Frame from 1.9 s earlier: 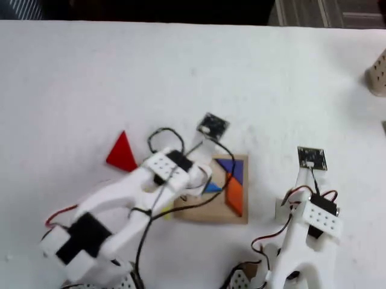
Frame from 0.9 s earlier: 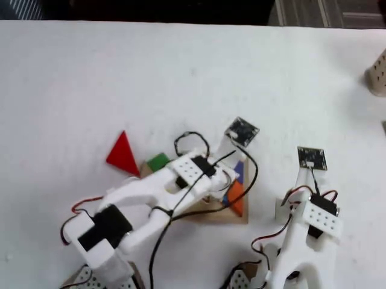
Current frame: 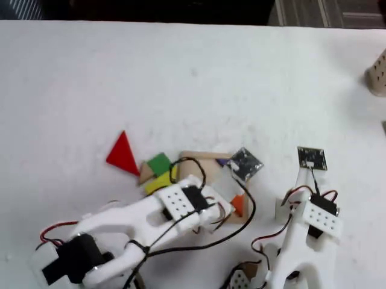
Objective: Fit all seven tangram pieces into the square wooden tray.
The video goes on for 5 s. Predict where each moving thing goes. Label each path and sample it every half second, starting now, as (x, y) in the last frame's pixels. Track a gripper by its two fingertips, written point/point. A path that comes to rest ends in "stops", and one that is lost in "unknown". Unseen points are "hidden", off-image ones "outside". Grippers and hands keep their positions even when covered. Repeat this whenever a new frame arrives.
left gripper: (209, 196)/(217, 207) (211, 191)/(221, 202) (213, 190)/(223, 200) (188, 177)/(199, 184) (163, 164)/(176, 168) (138, 154)/(155, 153) (135, 158)/(160, 153) (152, 166)/(177, 162) (151, 167)/(173, 165) (150, 168)/(169, 167) (143, 168)/(160, 166)

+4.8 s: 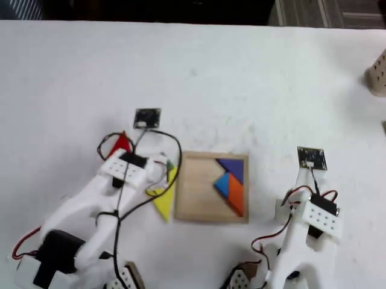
green square: (161, 165) (161, 165) (161, 165) hidden (157, 162) (158, 163) (155, 163) (152, 163) (150, 163) (145, 158) hidden
left gripper: (150, 169)/(167, 168) (133, 166)/(150, 162) (136, 165)/(168, 158) (141, 164)/(180, 157) (140, 156)/(170, 148) (141, 158)/(170, 152) (141, 158)/(169, 154) (139, 157)/(166, 154) (138, 157)/(164, 155) (135, 148)/(157, 147) (138, 154)/(160, 156)

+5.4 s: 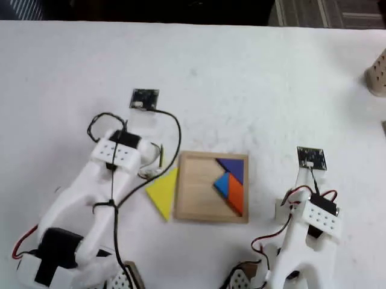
green square: hidden hidden hidden hidden hidden (207, 168) (203, 169) (199, 170) (198, 170) hidden hidden
left gripper: (139, 155)/(160, 158) (145, 158)/(166, 163) (150, 161)/(172, 167) (164, 165)/(185, 174) (183, 170)/(203, 181) (189, 169)/(210, 179) (178, 161)/(205, 169) (138, 149)/(168, 151) (97, 151)/(122, 147) (84, 157)/(106, 151) (84, 157)/(106, 151)
right gripper: (293, 203)/(281, 202) (293, 203)/(281, 202) (293, 203)/(281, 202) (293, 203)/(281, 202) (293, 203)/(281, 202) (293, 203)/(281, 202) (293, 203)/(281, 202) (293, 203)/(281, 202) (266, 180)/(254, 183) (218, 164)/(208, 170) (202, 165)/(193, 172)

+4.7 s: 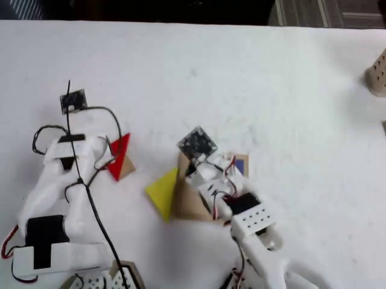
green square: hidden hidden (206, 169) (208, 171) (209, 171) (210, 171) (210, 171) (212, 172) stops
left gripper: (84, 157)/(106, 151) (84, 157)/(106, 151) (84, 157)/(106, 151) (84, 157)/(106, 151) (84, 157)/(106, 151) (84, 157)/(106, 151) (84, 157)/(106, 151) (85, 156)/(106, 151) (92, 155)/(114, 155) (117, 159)/(138, 169) (112, 154)/(133, 161)
right gripper: (198, 163)/(189, 170) (205, 166)/(196, 174) (212, 170)/(202, 177) (219, 171)/(210, 178) (220, 171)/(210, 177) (214, 169)/(203, 174) (210, 174)/(200, 181) (218, 174)/(209, 182) (225, 178)/(216, 185) stops

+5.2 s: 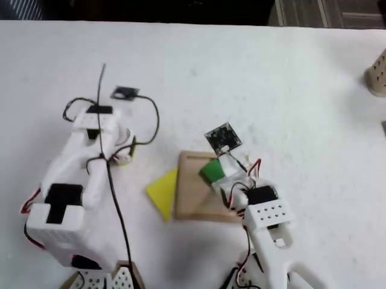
red triangle: hidden hidden hidden (89, 148) hidden hidden (81, 147) stops
small tan triangle: hidden hidden hidden (104, 149) (106, 148) (110, 147) (115, 146) (115, 147) (117, 146) (122, 145) (128, 144)
left gripper: (110, 152)/(131, 157) (104, 147)/(125, 154) (96, 142)/(116, 150) (90, 138)/(111, 144) (86, 136)/(108, 140) (92, 136)/(118, 138) (103, 137)/(133, 139) (104, 140)/(131, 144) (106, 138)/(130, 144) (112, 137)/(135, 144) (118, 136)/(141, 144)

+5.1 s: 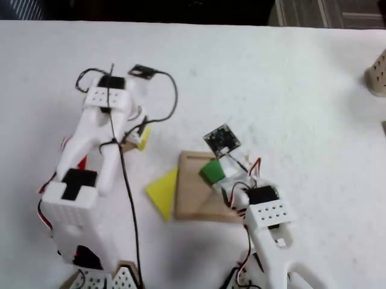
small tan triangle: (129, 144) hidden hidden hidden hidden (201, 149) (200, 149) (199, 149) (197, 149) (198, 151) (199, 154)
left gripper: (119, 136)/(142, 144) (170, 139)/(186, 155) (182, 140)/(194, 155) (175, 142)/(188, 154) (142, 148)/(162, 154) (109, 153)/(136, 153) (94, 154)/(124, 152) (91, 154)/(119, 150) (89, 153)/(115, 149) stops
right gripper: (227, 178)/(217, 185) (250, 172)/(239, 176) (255, 173)/(243, 177) (258, 172)/(247, 175) (260, 167)/(248, 170) (262, 162)/(250, 165) (251, 157)/(240, 160) (233, 152)/(223, 155) (215, 147)/(206, 150) (209, 147)/(200, 150) (210, 149)/(201, 152)

